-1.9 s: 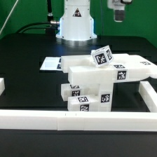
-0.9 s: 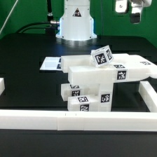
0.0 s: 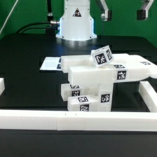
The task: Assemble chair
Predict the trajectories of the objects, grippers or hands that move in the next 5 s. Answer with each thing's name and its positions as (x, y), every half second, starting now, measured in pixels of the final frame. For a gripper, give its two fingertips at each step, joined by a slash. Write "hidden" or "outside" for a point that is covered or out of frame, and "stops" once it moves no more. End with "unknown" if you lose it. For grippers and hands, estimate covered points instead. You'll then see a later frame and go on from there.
gripper: (109, 21)/(138, 20) (89, 35)/(120, 31) (92, 42)/(122, 38) (84, 43)/(117, 39) (82, 48)/(114, 45) (83, 51)/(115, 48) (84, 54)/(116, 51) (94, 55)/(114, 54) (97, 55)/(111, 54) (97, 55)/(111, 54) (99, 54)/(111, 55)

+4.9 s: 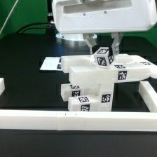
gripper: (98, 54)/(111, 55) (100, 54)/(110, 55) (102, 53)/(111, 56) (95, 53)/(120, 56) (89, 56)/(121, 54) (88, 61)/(120, 55) (88, 62)/(117, 55) (96, 59)/(109, 56) (96, 59)/(111, 57) (98, 58)/(112, 57) (101, 57)/(112, 58)

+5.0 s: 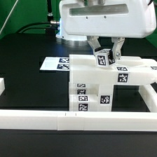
white chair assembly: (109, 78) (110, 78) (110, 78) (110, 78) (110, 78) (110, 78) (113, 79) (114, 81) (115, 82) stops
gripper: (101, 57)/(112, 58) (100, 56)/(115, 59) (94, 57)/(122, 58) (90, 59)/(121, 55) (90, 61)/(118, 55) (98, 59)/(110, 56) (98, 59)/(113, 58) (99, 58)/(113, 58) (97, 58)/(117, 58) (91, 59)/(123, 57) (91, 62)/(119, 56)

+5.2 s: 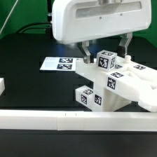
white cube nut with tags: (106, 61) (107, 61) (108, 61) (108, 61) (108, 61) (111, 61) (115, 62) (116, 62) (116, 62) (117, 62) (118, 62)
white chair assembly: (115, 82) (115, 82) (115, 82) (116, 82) (117, 82) (121, 83) (126, 85) stops
gripper: (92, 62)/(118, 56) (96, 63)/(113, 56) (100, 61)/(109, 58) (100, 61)/(114, 59) (100, 60)/(115, 60) (108, 60)/(121, 61) (105, 60)/(130, 61) (102, 62)/(135, 60) (100, 65)/(130, 60) (107, 64)/(123, 61) (109, 63)/(121, 61)

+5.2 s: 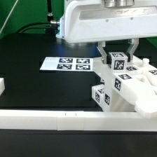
gripper: (110, 63)/(124, 62) (111, 63)/(126, 62) (113, 63)/(125, 64) (112, 62)/(129, 64) (106, 63)/(138, 62) (102, 65)/(134, 61) (105, 65)/(129, 60) (111, 64)/(123, 61) (109, 63)/(124, 62) (109, 63)/(123, 63) (112, 63)/(123, 64)

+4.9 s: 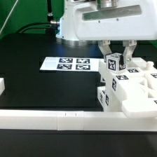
white cube nut with tags: (117, 63) (117, 63) (117, 63) (117, 63) (117, 63) (118, 63) (118, 63) (117, 63) (115, 63) (112, 63) (111, 63)
gripper: (112, 63)/(123, 63) (114, 62)/(121, 64) (110, 62)/(130, 65) (105, 63)/(136, 63) (103, 64)/(135, 62) (105, 65)/(128, 61) (110, 64)/(123, 62) (110, 64)/(125, 63) (110, 64)/(124, 64) (109, 63)/(118, 64) (105, 62)/(118, 64)

